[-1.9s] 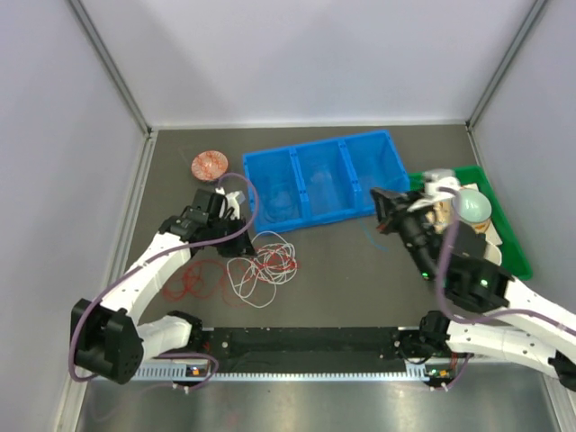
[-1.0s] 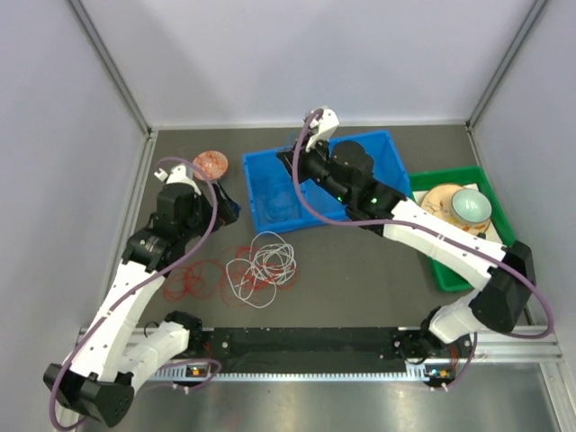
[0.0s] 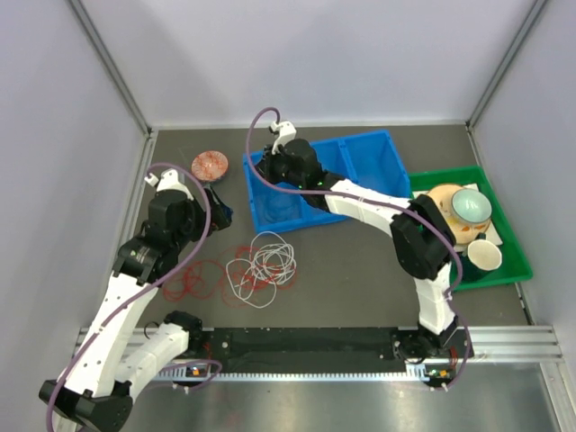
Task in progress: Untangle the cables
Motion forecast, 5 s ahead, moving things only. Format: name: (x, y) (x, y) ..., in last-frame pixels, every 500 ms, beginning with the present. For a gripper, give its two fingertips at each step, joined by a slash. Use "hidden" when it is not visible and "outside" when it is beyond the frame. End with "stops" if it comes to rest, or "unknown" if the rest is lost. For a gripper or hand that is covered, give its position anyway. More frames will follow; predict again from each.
robot's left gripper: (200, 223)/(230, 210) (201, 223)/(230, 211) (204, 224)/(233, 211) (206, 224)/(235, 212) (208, 224)/(237, 212) (210, 223)/(238, 212) (210, 224)/(238, 213) (210, 225)/(238, 213) (211, 226)/(239, 214) (219, 225)/(247, 214) (220, 224)/(248, 213)
robot's right gripper: (253, 169)/(253, 169) (255, 176)/(265, 176) (263, 165)/(285, 162) (310, 161)/(321, 163) (306, 166)/(319, 167) (305, 165)/(317, 165) (308, 161)/(308, 161) (314, 162)/(315, 162) (307, 161)/(314, 161) (304, 164)/(315, 163) (305, 156)/(307, 156)

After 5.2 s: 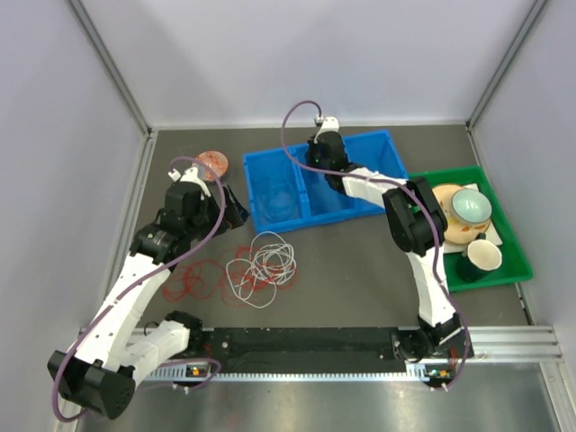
robot's left gripper: (220, 224)/(248, 213) (220, 224)/(248, 213) (219, 224)/(246, 213) (189, 209)/(219, 195) (186, 212)/(216, 197) (185, 212)/(216, 197) (185, 213)/(216, 199) (183, 214)/(214, 200) (182, 214)/(213, 201) (195, 225)/(225, 214) (203, 240)/(233, 230)
robot's right gripper: (305, 156)/(306, 156) (306, 159)/(306, 159) (294, 159)/(303, 158) (269, 161)/(280, 160) (271, 171)/(283, 170) (275, 179)/(275, 179) (264, 177)/(264, 177) (257, 171)/(257, 171) (254, 181)/(271, 179) (276, 193)/(306, 188) (281, 251)/(305, 244)

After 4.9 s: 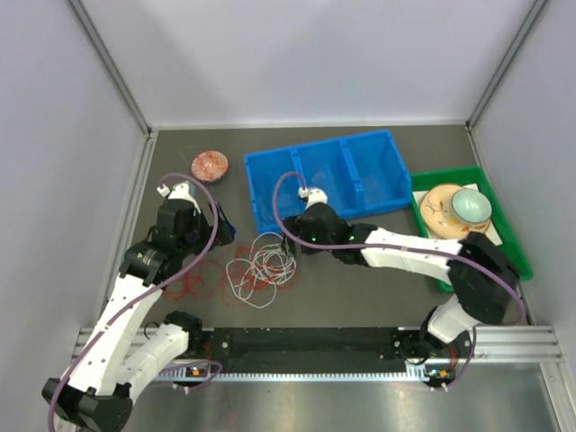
white cable: (265, 267) (262, 267) (276, 253) (288, 250) (301, 253) (306, 260) (306, 260) (311, 252) (324, 236) (349, 224) (367, 228)
red cable: (261, 270) (259, 270) (264, 266) (274, 266) (285, 268) (286, 270) (286, 270) (290, 265) (297, 255) (308, 248) (303, 254)
red cable: (202, 282) (202, 282) (205, 282) (210, 280) (216, 279) (217, 279) (217, 279) (221, 278) (232, 276) (257, 272) (286, 272)
robot's left gripper: (203, 240)/(233, 230) (207, 245)/(236, 234) (229, 265)/(251, 254) (240, 253)/(240, 253) (251, 248)/(274, 242) (272, 248)/(292, 247) (281, 241)/(299, 242) (293, 241)/(293, 241) (259, 227)/(259, 227) (229, 246)/(229, 246) (212, 252)/(212, 252)
robot's right gripper: (283, 246)/(308, 239) (285, 246)/(285, 246) (294, 228)/(295, 228) (306, 225)/(306, 225) (319, 232)/(320, 232) (330, 243)/(330, 243) (330, 245)/(330, 245) (331, 245)/(331, 245) (367, 224)/(367, 224) (397, 208)/(398, 208) (432, 188)/(432, 188)

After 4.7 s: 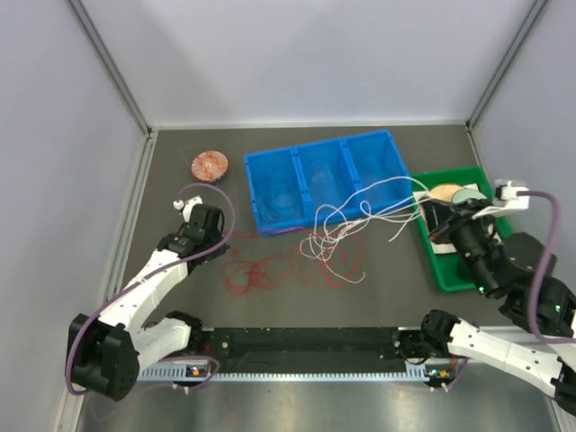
white cable: (360, 221) (372, 233) (355, 255) (355, 253) (356, 252) (356, 251) (350, 235) (344, 219) (355, 227) (359, 226) (353, 213)
red cable: (304, 250) (302, 257) (319, 271) (326, 273) (329, 274) (328, 274) (313, 267) (297, 259) (311, 264) (314, 264) (305, 247)
red cable: (262, 273) (303, 271) (300, 274) (298, 275) (291, 275) (288, 274) (283, 277) (278, 280) (280, 281) (281, 281) (278, 275)
robot's left gripper: (220, 248)/(220, 248) (216, 246)/(217, 246) (241, 246)/(269, 244) (298, 267)/(319, 281) (319, 272)/(336, 291) (334, 274)/(334, 274) (278, 246)/(278, 246) (253, 246)/(258, 247) (269, 254)/(296, 264) (300, 249)/(317, 260) (267, 236)/(267, 236)
robot's right gripper: (423, 196)/(423, 196) (401, 195)/(401, 195) (370, 223)/(370, 223) (372, 217)/(373, 217) (371, 218)/(371, 218) (372, 217)/(373, 217) (391, 208)/(391, 208) (402, 191)/(403, 191) (397, 193)/(397, 193) (398, 194)/(398, 194) (413, 183)/(413, 183)

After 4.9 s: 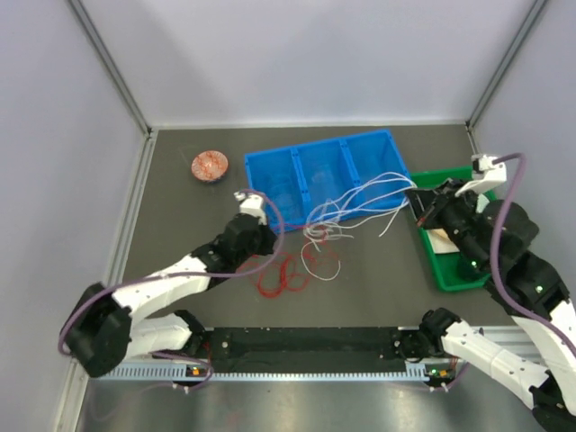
white cable: (350, 215) (374, 198) (381, 182) (372, 178) (347, 213) (321, 248) (314, 256) (310, 256) (319, 238) (298, 255) (276, 276)
red cable: (305, 248) (304, 238) (299, 228) (291, 222) (285, 232) (278, 241) (277, 240) (274, 239) (285, 216) (275, 223) (260, 234)
red cable: (279, 275) (271, 273) (268, 272) (269, 272) (261, 273) (253, 274) (252, 274) (252, 274) (251, 273) (252, 267) (254, 261)
robot's left gripper: (277, 237)/(277, 237) (253, 236)/(253, 236) (248, 238)/(248, 238) (243, 239)/(243, 239) (240, 237)/(240, 237) (269, 221)/(269, 221) (273, 215)/(273, 215) (271, 212)/(271, 212) (244, 202)/(244, 202) stops
robot's right gripper: (407, 188)/(408, 188) (463, 153)/(463, 153) (466, 121)/(466, 121) (472, 114)/(472, 114) (451, 127)/(451, 127) (353, 237)/(383, 236) (314, 234)/(337, 228) (289, 235)/(293, 232) (323, 193)/(323, 193) (347, 250)/(348, 249) (302, 266)/(324, 255)

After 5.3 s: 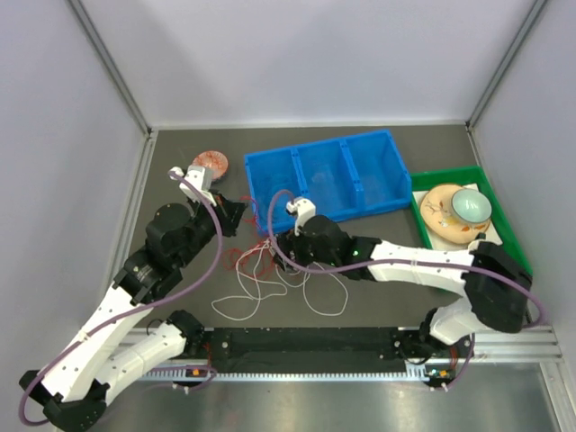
white cable: (275, 277) (273, 277) (325, 252) (348, 267) stops
red cable: (256, 231) (251, 229) (247, 222) (191, 212) (242, 196) (284, 178) (313, 156) (331, 141) (331, 167) (322, 173) (320, 173)
red cable: (254, 261) (255, 258) (275, 260) (284, 258) stops
robot's left gripper: (246, 202)/(246, 202) (236, 199)/(236, 199) (198, 188)/(198, 188) (159, 178)/(159, 178) (219, 159)/(219, 159) (283, 115)/(283, 115) (311, 86)/(311, 86) (329, 63)/(329, 63) (328, 113)/(335, 115) (317, 121)/(343, 126) (284, 135)/(312, 138)
robot's right gripper: (274, 258)/(292, 248) (277, 246)/(277, 246) (356, 232)/(356, 232) (381, 255)/(381, 255) stops

